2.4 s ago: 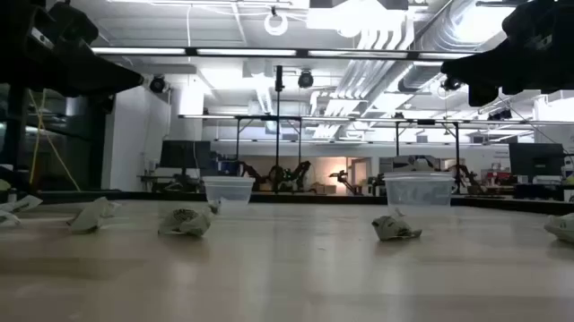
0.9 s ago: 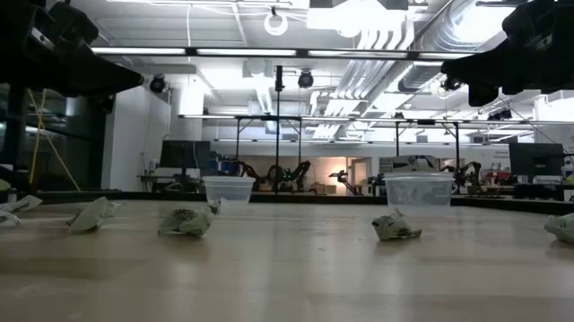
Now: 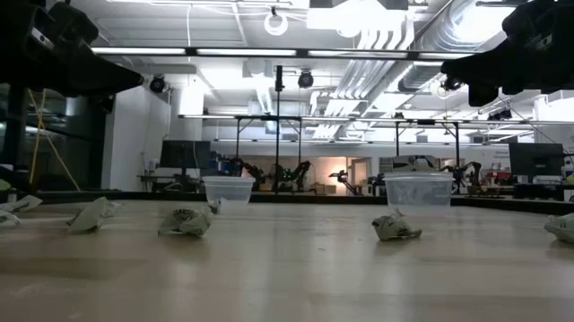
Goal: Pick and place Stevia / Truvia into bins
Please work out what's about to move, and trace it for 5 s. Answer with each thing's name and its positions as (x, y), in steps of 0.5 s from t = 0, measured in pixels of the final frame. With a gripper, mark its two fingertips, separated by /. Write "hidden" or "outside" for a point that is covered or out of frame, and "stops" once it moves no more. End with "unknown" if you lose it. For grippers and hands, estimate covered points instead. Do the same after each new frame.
crumpled sweetener packet: hidden hidden hidden hidden hidden hidden hidden hidden hidden (413, 154) (410, 176)
robot's left gripper: (141, 82)/(138, 78) (141, 82)/(138, 78) (141, 82)/(138, 78) (144, 74)/(141, 70) (152, 62)/(151, 59) (152, 65)/(151, 62) (152, 65)/(151, 62) (152, 65)/(151, 62) (152, 66)/(151, 62) (152, 66)/(151, 62) (151, 73)/(150, 70)
robot's right gripper: (444, 68)/(444, 68) (444, 67)/(444, 68) (444, 67)/(444, 67) (444, 60)/(444, 60) (454, 22)/(429, 43) (549, 115)/(535, 128) outside outside (496, 179)/(496, 178) (409, 159)/(409, 159) (404, 161)/(405, 161)

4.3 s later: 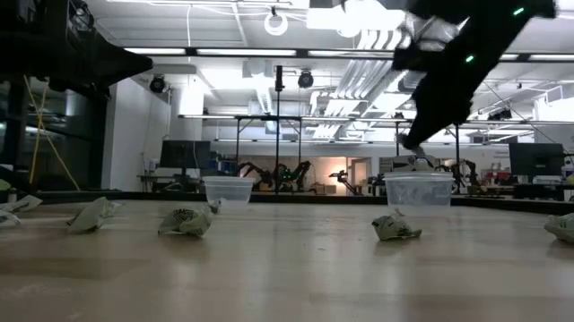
crumpled sweetener packet: (413, 147) (411, 169) (409, 191) (407, 208) stops
crumpled sweetener packet: (563, 227) (563, 227) (563, 227) (549, 219) (479, 178) (409, 137) (416, 169) (424, 201) (425, 207) stops
crumpled sweetener packet: (395, 228) (395, 228) (395, 228) (395, 228) (395, 228) (395, 228) (395, 228) (395, 228) (379, 199) (359, 162) (386, 154)
robot's right gripper: (409, 146)/(409, 146) (409, 165)/(410, 163) (466, 97)/(432, 115) outside/(544, 196) outside/(556, 243) (399, 140)/(399, 140) (412, 165)/(412, 164) (368, 96)/(350, 105) (417, 228)/(385, 222) (372, 187)/(370, 187) (417, 131)/(417, 131)

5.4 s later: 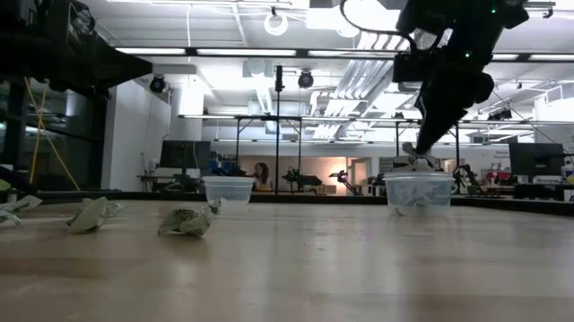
crumpled sweetener packet: (416, 153) (416, 204) stops
crumpled sweetener packet: (212, 207) (212, 207) (212, 207) (212, 207) (212, 207) (212, 207) (210, 207) (211, 203) (234, 187) (229, 192) (224, 198)
robot's left gripper: (152, 69)/(151, 66) (152, 70)/(151, 67) (151, 71)/(151, 68) (152, 63)/(152, 59) (183, 98)/(189, 75) (209, 156)/(226, 147) (205, 197)/(227, 193) (204, 211)/(217, 212) (244, 175)/(247, 176) (228, 154)/(231, 155) (214, 164)/(221, 162)
robot's right gripper: (419, 152)/(419, 152) (409, 149)/(408, 149) (415, 96)/(410, 101) (449, 66)/(446, 68) (447, 74)/(444, 75) (441, 81)/(440, 82) (442, 84)/(440, 86) stops

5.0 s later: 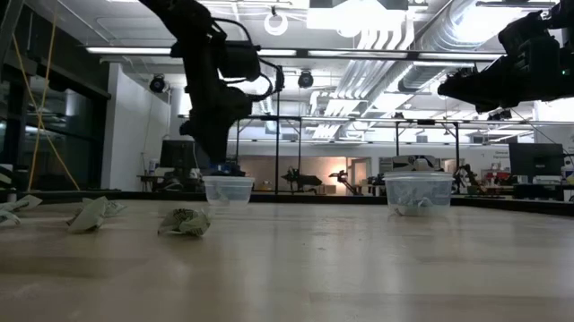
crumpled sweetener packet: (106, 209) (106, 209) (107, 209) (118, 209) (152, 207) (162, 207) (190, 203) (219, 200) (231, 199) stops
robot's left gripper: (214, 164)/(221, 162) (148, 157)/(151, 157) (110, 186)/(110, 186) (105, 206)/(107, 208) (135, 221)/(139, 225) (142, 215)/(142, 216) (223, 151)/(224, 152) (217, 157)/(224, 158) (110, 138)/(117, 141) (26, 163)/(27, 171) outside

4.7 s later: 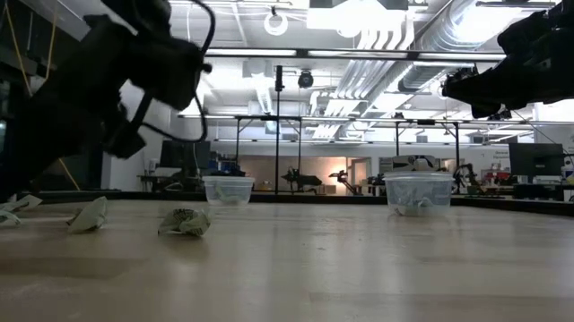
crumpled sweetener packet: (21, 205) (21, 205) (88, 196) (156, 187) (221, 170) (236, 180) (229, 195) stops
crumpled sweetener packet: (185, 223) (185, 223) (185, 223) (185, 223) (185, 223) (185, 223) (185, 223) (185, 223) (185, 223) (183, 222) (208, 191)
robot's left gripper: (0, 186)/outside outside outside (48, 219)/(45, 220) (237, 166)/(237, 165) (236, 160)/(238, 160) (252, 152)/(246, 138) (231, 137)/(194, 118) (212, 177)/(155, 171) (211, 247)/(164, 256) (213, 218)/(207, 218)

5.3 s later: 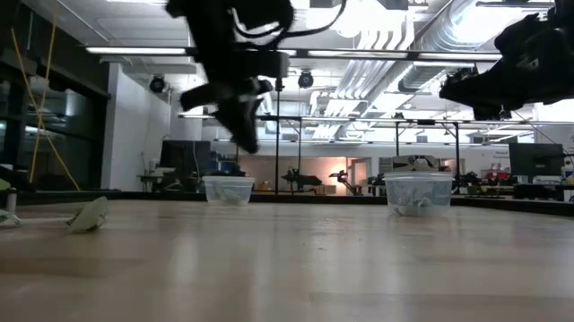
crumpled sweetener packet: (246, 144) (239, 154) (235, 174) (231, 195) stops
crumpled sweetener packet: (88, 216) (88, 216) (88, 216) (88, 216) (88, 216) (92, 216) (172, 193) (230, 164) (239, 168) (235, 180) (232, 192)
robot's left gripper: (252, 151)/(251, 152) (244, 157)/(243, 158) (243, 158)/(239, 159) (186, 155)/(169, 146) (120, 185)/(59, 173) (115, 230)/(62, 236) (168, 202)/(162, 203) (241, 161)/(240, 162) (227, 162)/(227, 165) (170, 144)/(170, 138) (73, 150)/(90, 151)

